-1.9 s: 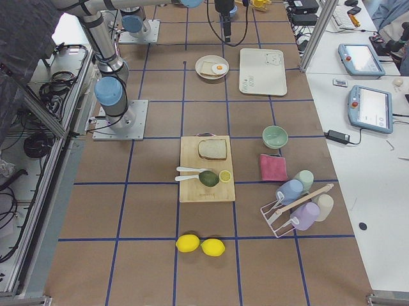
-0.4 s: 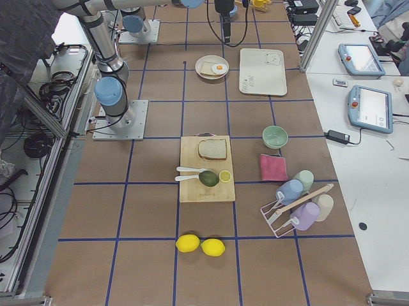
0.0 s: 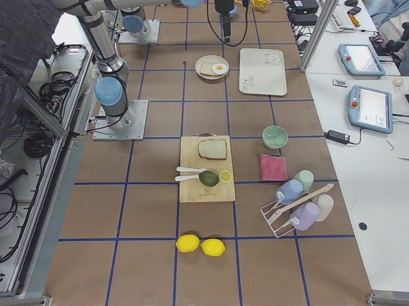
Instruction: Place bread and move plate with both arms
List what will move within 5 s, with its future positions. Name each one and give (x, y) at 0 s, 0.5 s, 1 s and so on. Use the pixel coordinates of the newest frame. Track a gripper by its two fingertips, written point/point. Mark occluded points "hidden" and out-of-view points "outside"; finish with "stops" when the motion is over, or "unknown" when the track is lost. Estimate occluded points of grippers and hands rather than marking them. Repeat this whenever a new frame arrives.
robot's right gripper: (226, 29)/(227, 42) (225, 29)/(227, 41) (224, 38)/(227, 50) (223, 73)/(223, 86) (219, 112)/(218, 125) (216, 128)/(216, 141) (209, 135)/(209, 143) (207, 137)/(207, 144) stops

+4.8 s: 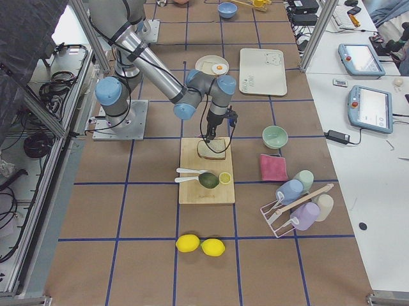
bread slice with brown crust: (212, 149) (212, 148) (213, 146) (217, 137) (221, 128) (225, 105) (227, 69) (222, 67) (216, 66) stops
robot's right gripper: (208, 138)/(208, 143) (209, 139)/(208, 143) (209, 141)/(209, 142) (210, 140)/(210, 140) (214, 130)/(214, 131) (221, 95)/(221, 96) (225, 53)/(225, 54) (219, 49)/(218, 50) (212, 54)/(211, 54) (212, 55)/(212, 56) (214, 53)/(212, 57)

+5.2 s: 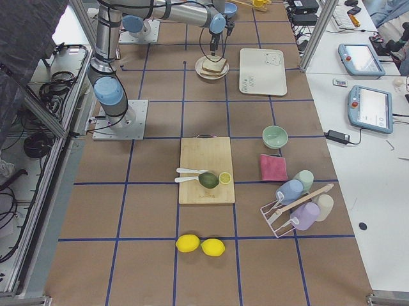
bread slice with brown crust: (214, 65) (214, 65) (214, 65) (214, 65) (214, 65) (214, 65) (215, 64) (215, 64) (223, 57) (238, 54) (256, 53)
cream plate with bread and fried egg: (212, 67) (212, 67) (212, 67) (212, 67) (212, 67) (212, 67) (213, 67) (213, 66) (221, 59) (236, 56) (254, 55)
robot's left gripper: outside outside (216, 0)/(217, 9) (219, 26)/(217, 33) (220, 42)/(218, 48) (220, 51)/(218, 55) (218, 57)/(216, 59) (218, 58)/(218, 58) (226, 47)/(226, 47) (238, 40)/(238, 41) (255, 44)/(255, 44)
robot's right gripper: (216, 51)/(214, 56) (227, 40)/(227, 51) (226, 34)/(230, 47) (222, 35)/(226, 47) (223, 43)/(227, 54) stops

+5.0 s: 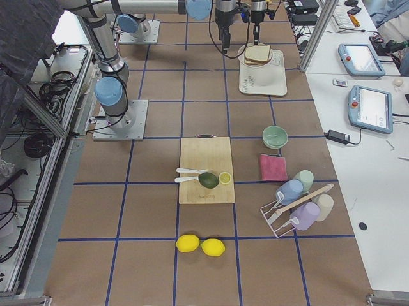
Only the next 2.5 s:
bread slice with brown crust: (258, 53) (260, 59) (263, 65) stops
cream plate with bread and fried egg: (255, 55) (258, 61) (261, 67) stops
robot's left gripper: (256, 45)/(256, 45) (261, 52)/(261, 52) (261, 48)/(262, 50) (255, 27)/(257, 33) (240, 0)/(242, 6) outside

